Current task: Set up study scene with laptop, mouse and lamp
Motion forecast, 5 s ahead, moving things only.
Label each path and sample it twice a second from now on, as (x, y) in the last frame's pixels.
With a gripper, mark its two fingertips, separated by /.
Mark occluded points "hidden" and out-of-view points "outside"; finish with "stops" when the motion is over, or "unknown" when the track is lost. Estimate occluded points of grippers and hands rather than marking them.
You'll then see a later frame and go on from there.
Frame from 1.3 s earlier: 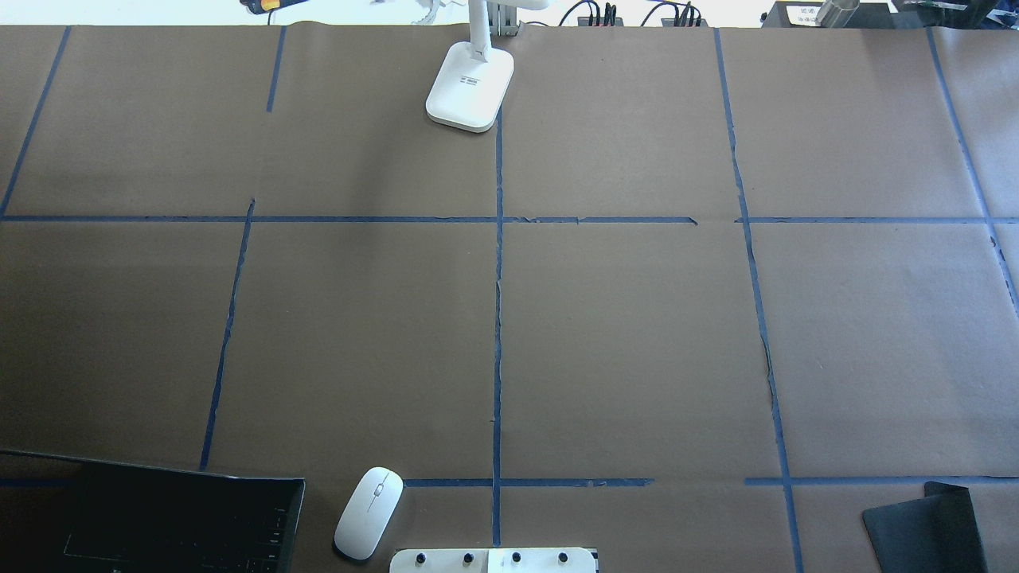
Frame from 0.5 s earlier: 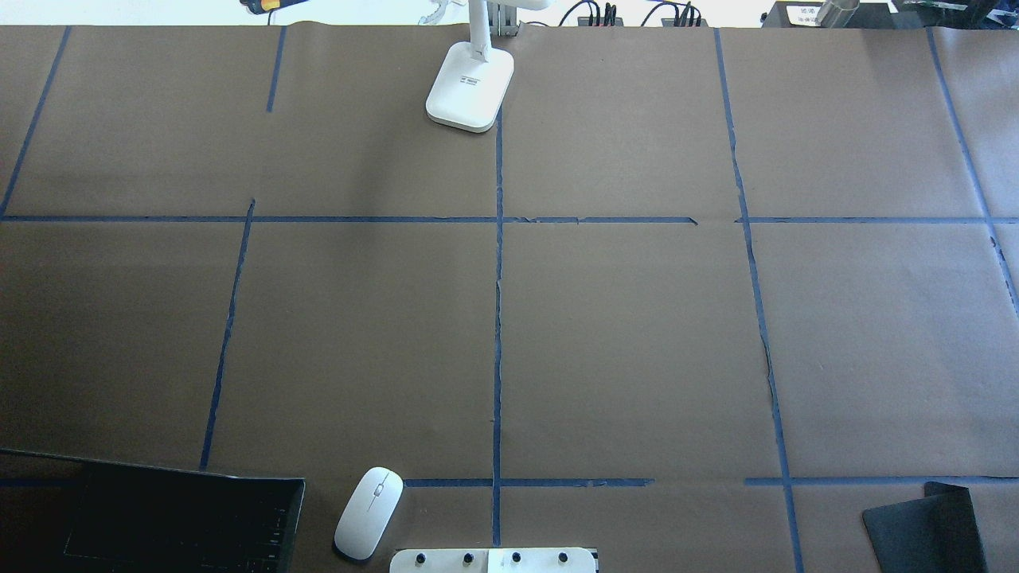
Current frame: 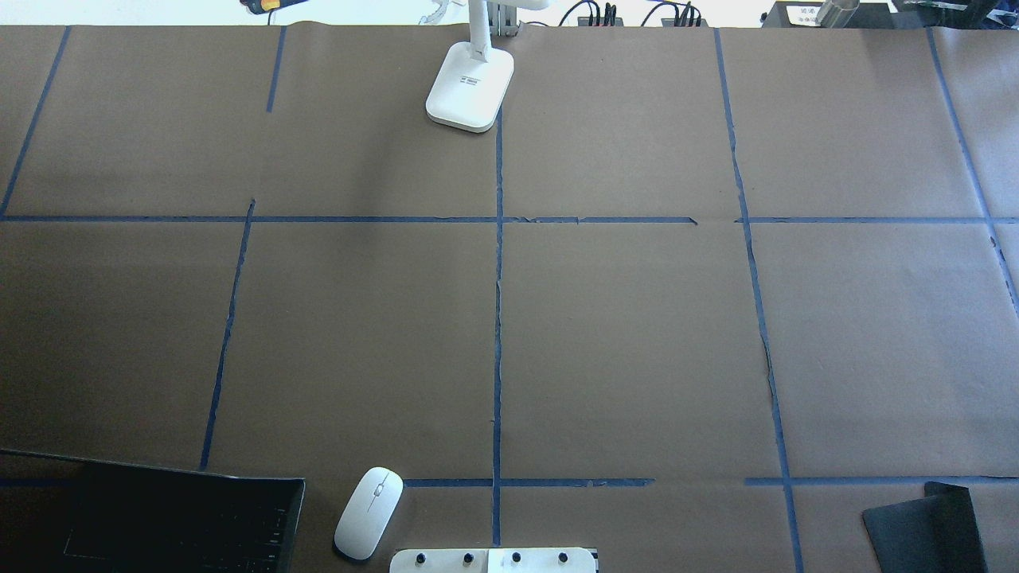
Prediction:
gray laptop: (153, 519) (153, 519) (153, 519) (153, 519) (153, 519) (153, 519) (153, 519) (153, 519) (153, 519) (143, 489) (202, 378)
robot's left gripper: outside outside outside outside outside/(63, 403) (32, 504)/(110, 434) (76, 538)/(139, 460) (96, 506)/(138, 449) (114, 467)/(129, 446) (112, 374)/(115, 369) (169, 258)/(171, 253)

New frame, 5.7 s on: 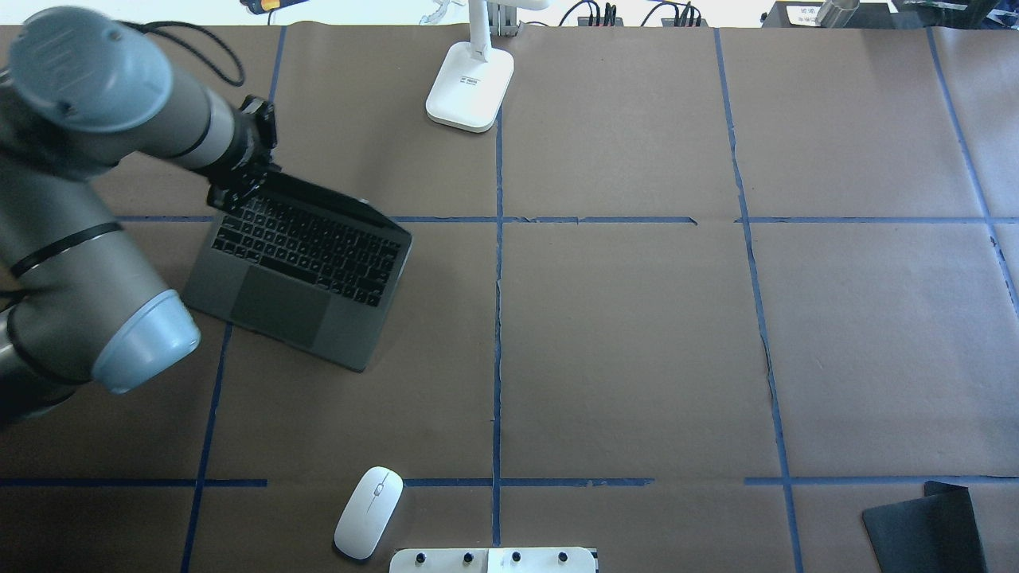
gray laptop: (298, 266) (378, 246) (452, 248) (474, 239) stops
robot's left gripper: (311, 159)/(313, 155) (398, 159)/(399, 155) (468, 166)/(468, 163) (478, 163)/(478, 159) (479, 163)/(479, 152) (477, 163)/(481, 120) (469, 146)/(476, 95) (430, 168)/(443, 115) (384, 195)/(404, 140) (368, 206)/(390, 152) (367, 206)/(389, 152)
robot's right gripper: outside outside outside outside outside outside outside (974, 321)/(1017, 317) (942, 407)/(996, 404) (953, 466)/(1011, 467) (941, 492)/(998, 491)

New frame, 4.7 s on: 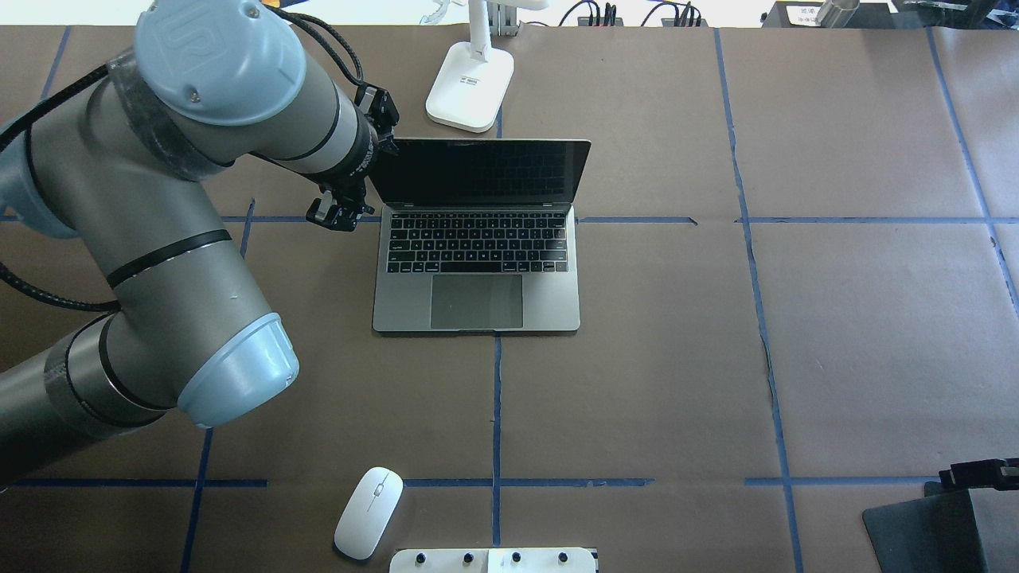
black mouse pad: (927, 535) (927, 535) (924, 535) (920, 535) (908, 533) (851, 513) (772, 419) (711, 343) (667, 291) (657, 276) (651, 267)
robot's left gripper: (367, 206)/(389, 152) (366, 206)/(389, 152) (365, 206)/(387, 153) (360, 209)/(383, 155) (313, 273)/(357, 216) (296, 388)/(361, 344) (290, 454)/(363, 428) (296, 465)/(371, 456) (298, 464)/(372, 464) (299, 477)/(373, 484) (306, 501)/(374, 525)
robot's right gripper: (946, 480)/(1004, 481) (941, 497)/(998, 497) (941, 505)/(966, 506) (947, 505)/(948, 505) (912, 489)/(913, 489) (862, 447)/(863, 447) (793, 366)/(794, 366) (740, 288)/(741, 288) (702, 244)/(702, 244) (687, 226)/(688, 227) (685, 216)/(696, 221)

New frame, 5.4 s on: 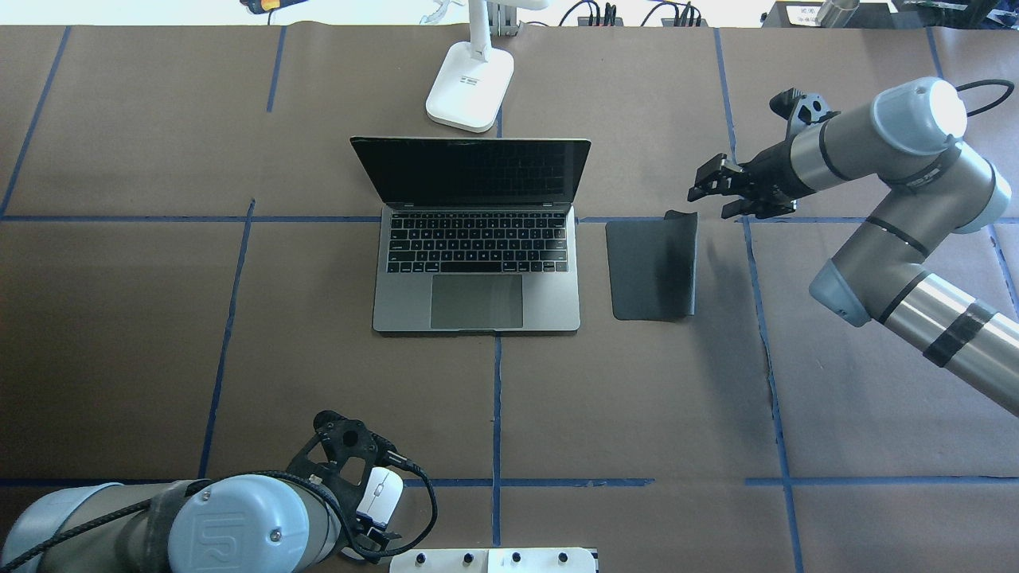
white mouse: (368, 512) (368, 512) (368, 512) (368, 512) (368, 511) (368, 509) (383, 486) (435, 432) (529, 370) (613, 314) (655, 284)
robot's left gripper: (324, 493)/(384, 528) (351, 488)/(406, 523) (343, 488)/(398, 523) (340, 489)/(395, 523) (339, 491)/(393, 525) (349, 498)/(384, 520) (360, 476)/(397, 497) (419, 417)/(458, 435) (511, 352)/(553, 362) (594, 305)/(634, 311) (635, 277)/(674, 280)
robot's right gripper: (694, 194)/(726, 210) (700, 182)/(743, 205) (699, 181)/(743, 204) (699, 181)/(743, 203) (699, 179)/(742, 202) (699, 179)/(743, 202) (704, 174)/(747, 198) (753, 155)/(795, 183) (789, 144)/(830, 176) stops

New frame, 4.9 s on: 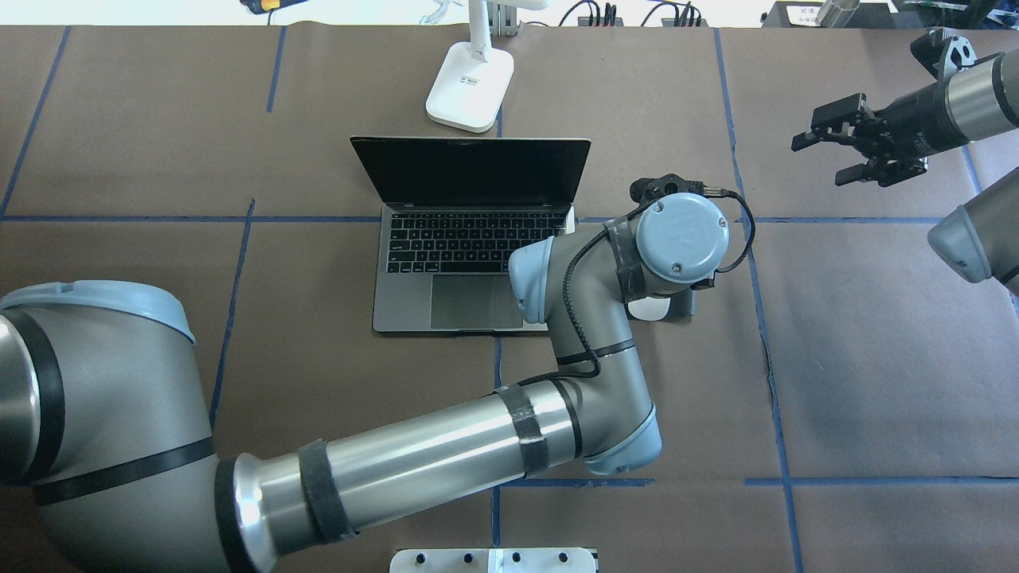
white mouse: (651, 286) (667, 275) (660, 265) (652, 255) stops
robot's left gripper: (629, 281)/(669, 285) (646, 270)/(684, 274) (636, 249)/(674, 252) (624, 249)/(677, 250) (631, 247)/(690, 246) (646, 243)/(708, 238) (601, 250)/(667, 243) (498, 238)/(561, 229) (354, 210)/(412, 205) (160, 176)/(214, 180) outside/(0, 171)
robot's right gripper: (795, 147)/(836, 178) (792, 148)/(833, 180) (789, 151)/(830, 181) (787, 151)/(828, 182) (785, 150)/(826, 181) (805, 139)/(845, 171) (873, 155)/(915, 178) (962, 198)/(1010, 203) outside outside outside

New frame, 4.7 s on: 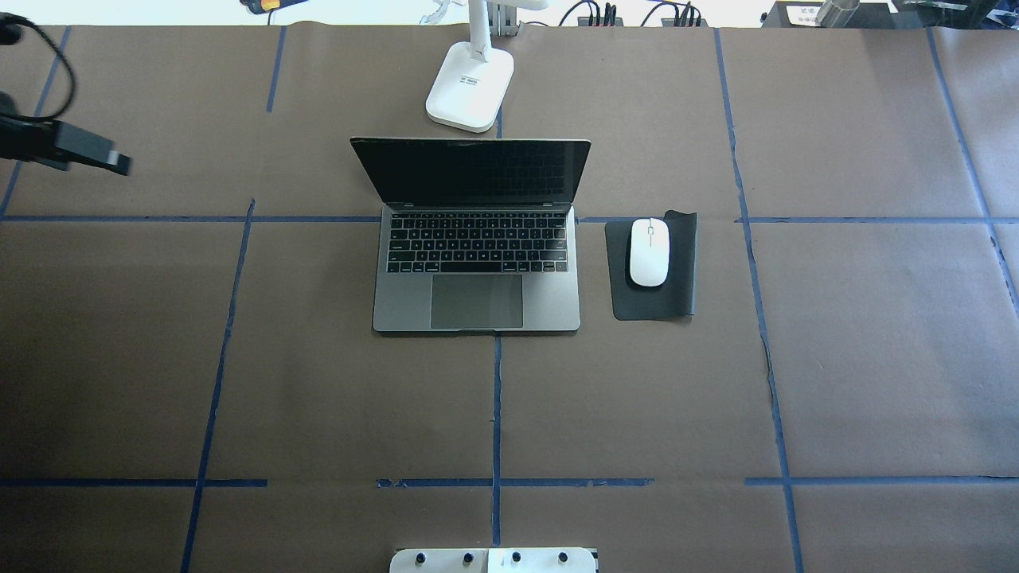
robot's left gripper: (73, 164)/(129, 169) outside outside outside outside outside outside outside outside outside outside

